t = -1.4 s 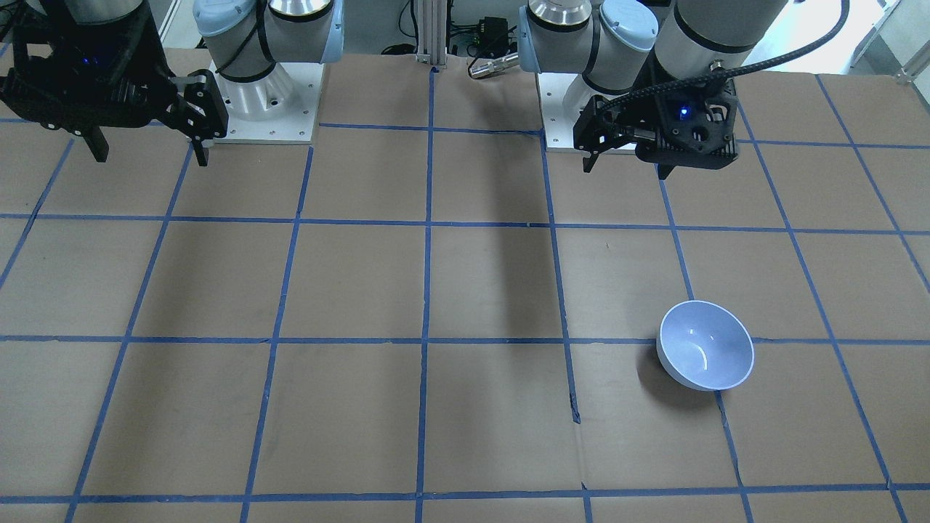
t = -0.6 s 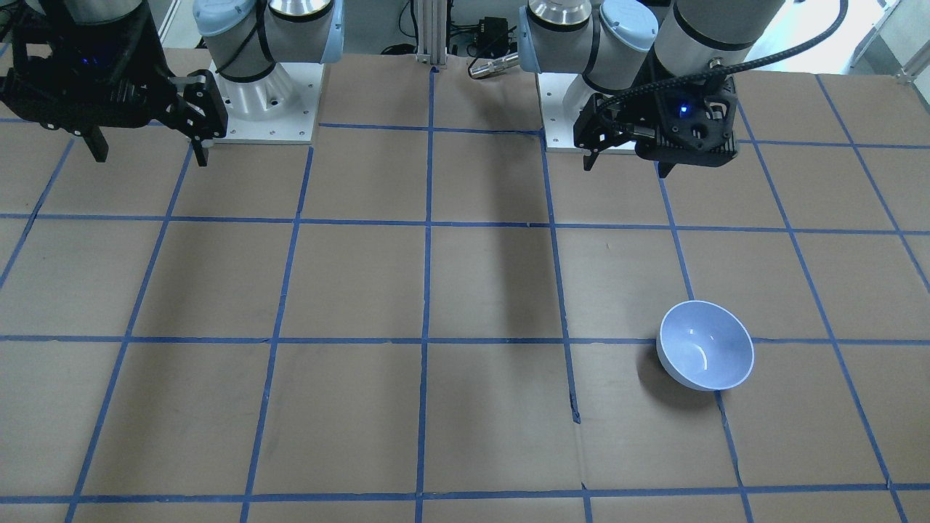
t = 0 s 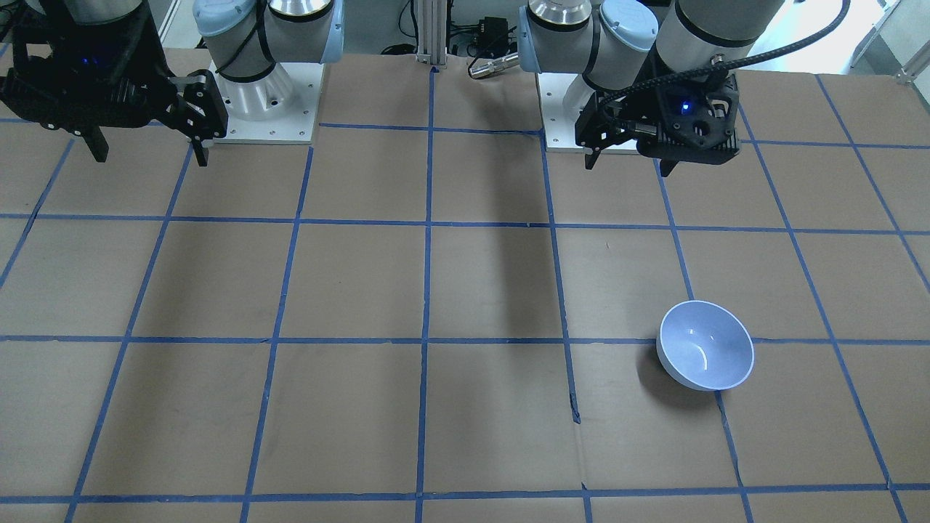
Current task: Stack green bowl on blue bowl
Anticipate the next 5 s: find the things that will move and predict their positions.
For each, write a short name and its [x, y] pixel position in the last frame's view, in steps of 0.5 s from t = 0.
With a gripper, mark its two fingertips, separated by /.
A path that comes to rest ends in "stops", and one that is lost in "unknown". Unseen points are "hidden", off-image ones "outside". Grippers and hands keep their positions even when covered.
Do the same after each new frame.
robot's left gripper: [658, 172]/[590, 165] [660, 172]/[591, 164] [683, 177]/[614, 168] [768, 196]/[699, 181] [853, 224]/[787, 199] [927, 258]/[862, 225] outside outside outside outside outside

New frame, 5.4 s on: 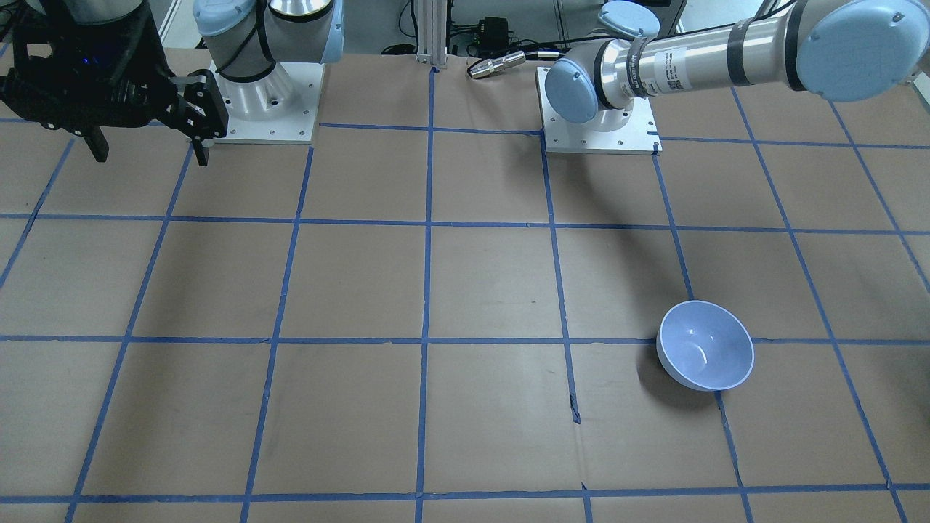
green bowl: hidden hidden hidden hidden hidden hidden hidden hidden [868, 396] [797, 368] [753, 353]
robot's left gripper: outside outside outside outside outside outside outside [911, 375]/[908, 373] [814, 354]/[811, 352] [725, 330]/[722, 329] [696, 316]/[693, 314]

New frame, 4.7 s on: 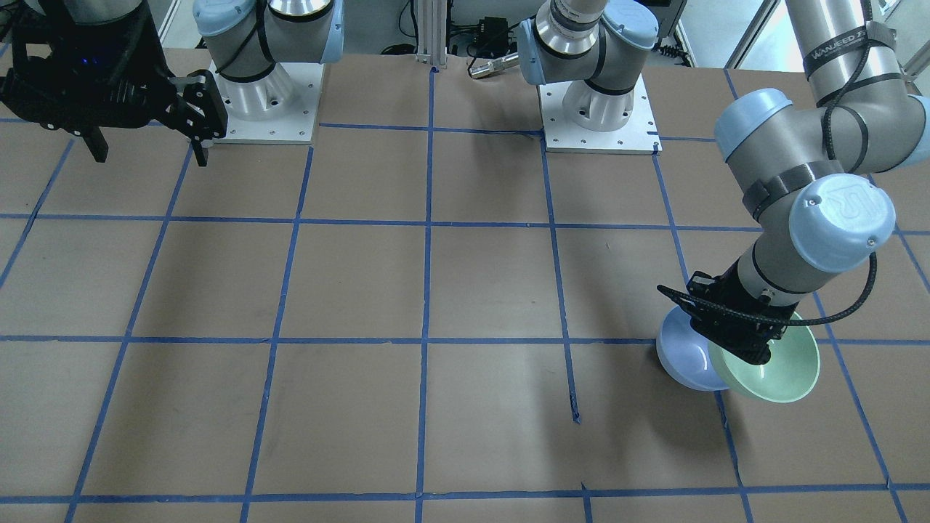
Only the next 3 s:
green bowl: [766, 356] [743, 351] [720, 347] [709, 344] stops
robot's left gripper: [711, 325]/[708, 323] [688, 309]/[685, 308] [683, 306]/[679, 304] [712, 311]/[671, 288] [731, 281]/[666, 264] [699, 209]/[629, 202] [658, 169]/[588, 166]

